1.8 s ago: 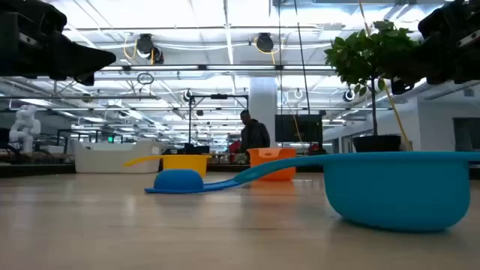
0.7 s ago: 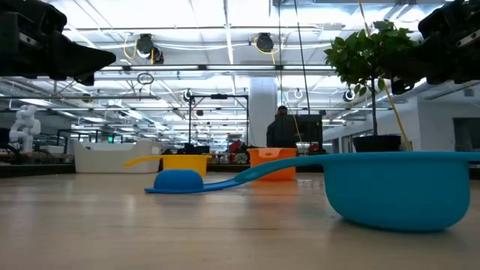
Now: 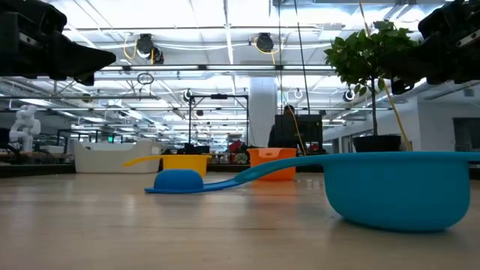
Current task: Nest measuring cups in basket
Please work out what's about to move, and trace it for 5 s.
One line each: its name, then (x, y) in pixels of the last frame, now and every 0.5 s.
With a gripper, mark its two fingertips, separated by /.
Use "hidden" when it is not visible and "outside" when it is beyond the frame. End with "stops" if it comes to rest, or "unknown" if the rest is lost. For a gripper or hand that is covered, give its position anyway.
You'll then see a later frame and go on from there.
robot's left gripper: (115, 58)/(113, 56) (115, 58)/(113, 56) (115, 58)/(113, 56) (115, 58)/(113, 56) (116, 57)/(114, 57) (115, 42)/(113, 40) (110, 16)/(108, 13) outside outside outside outside
robot's right gripper: (381, 71)/(381, 71) (381, 71)/(381, 71) (381, 71)/(381, 71) (381, 71)/(381, 71) (381, 71)/(381, 71) (381, 71)/(381, 71) (381, 71)/(381, 71) (381, 71)/(381, 71) (381, 71)/(381, 71) (379, 38)/(379, 38) outside

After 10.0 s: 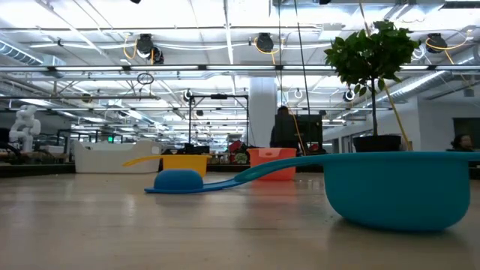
green measuring cup: hidden (265, 11) (265, 6) (265, 2) (264, 1) (252, 2) (233, 3) (217, 5) (210, 10) (210, 16) (214, 16)
robot's left gripper: outside outside outside outside outside outside outside outside outside (231, 1)/(231, 0) (231, 3)/(231, 1)

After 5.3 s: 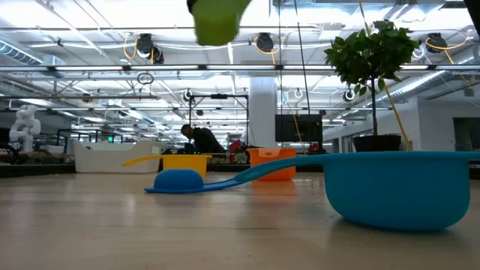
green measuring cup: (220, 16) (268, 28) (311, 36) (328, 31) (328, 25) (322, 37) (287, 80) (269, 106) (276, 124) (278, 128) (276, 132)
robot's left gripper: (230, 12)/(231, 8) (217, 72)/(226, 61) (247, 106)/(253, 100) (245, 155)/(249, 154) (303, 144)/(310, 141) (295, 102)/(302, 95) (215, 61)/(222, 54) (191, 43)/(199, 34) (194, 43)/(202, 34) (213, 41)/(222, 31) (222, 38)/(230, 28)
robot's right gripper: outside (295, 8)/(295, 8) (327, 15)/(327, 15) (348, 8)/(348, 8) (350, 3)/(350, 3) (347, 15)/(347, 15) (303, 62)/(303, 62) (295, 84)/(295, 84) (302, 96)/(302, 96) (306, 103)/(306, 102) (301, 106)/(300, 105)

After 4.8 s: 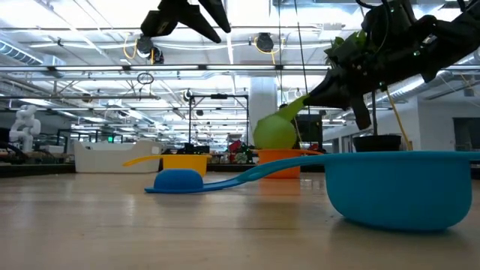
green measuring cup: (278, 130) (272, 134) (273, 139) (273, 141) (277, 152) (275, 157) stops
robot's left gripper: (219, 40)/(227, 31) (222, 38)/(230, 28) (220, 39)/(228, 29) (213, 44)/(221, 35) (213, 44)/(222, 35) (215, 45)/(223, 36) (217, 51)/(225, 43) stops
robot's right gripper: (303, 102)/(303, 101) (301, 110)/(300, 109) (303, 117)/(300, 109) (308, 126)/(307, 121) (321, 130)/(322, 128) (327, 79)/(332, 91) (309, 109)/(302, 112) (315, 139)/(307, 139) (309, 158)/(306, 155) (313, 165)/(310, 164) (315, 166)/(313, 165)

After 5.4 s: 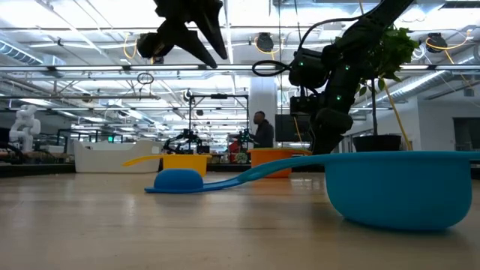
robot's left gripper: (216, 65)/(225, 57) (214, 69)/(223, 61) (170, 91)/(177, 85) (101, 99)/(115, 96) (26, 110)/(34, 117) outside outside outside outside outside outside
robot's right gripper: (314, 166)/(313, 165) (314, 165)/(314, 165) (319, 149)/(326, 153) (321, 123)/(339, 136) (307, 105)/(330, 125) (309, 102)/(331, 123) stops

